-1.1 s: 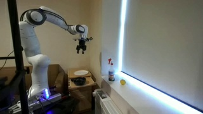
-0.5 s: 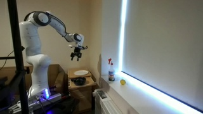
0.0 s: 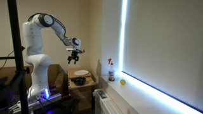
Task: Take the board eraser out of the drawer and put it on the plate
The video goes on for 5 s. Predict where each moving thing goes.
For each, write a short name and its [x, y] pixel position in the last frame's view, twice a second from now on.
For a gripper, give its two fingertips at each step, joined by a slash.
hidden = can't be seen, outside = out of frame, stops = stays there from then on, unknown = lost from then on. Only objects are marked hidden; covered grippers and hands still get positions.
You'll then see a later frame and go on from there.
gripper: [75, 64]/[69, 64] [69, 69]/[65, 66] [67, 70]/[64, 68] [68, 74]/[66, 72] [71, 77]/[68, 76] [72, 77]/[70, 76] [73, 79]/[72, 78] [74, 80]/[73, 79] stops

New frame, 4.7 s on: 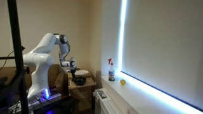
black board eraser: [76, 79] [76, 77] [77, 74] [77, 71] [78, 69] [78, 69] [78, 69] [79, 69] [80, 70] [80, 72] [81, 73]
gripper: [74, 80]/[74, 79] [74, 79]/[73, 78] [71, 73]/[70, 72] [72, 71]/[71, 70] [75, 70]/[74, 69] [75, 71]/[74, 70] [76, 71]/[75, 70] [77, 71]/[76, 70] [78, 72]/[77, 70] [78, 74]/[77, 72] [79, 73]/[77, 71]

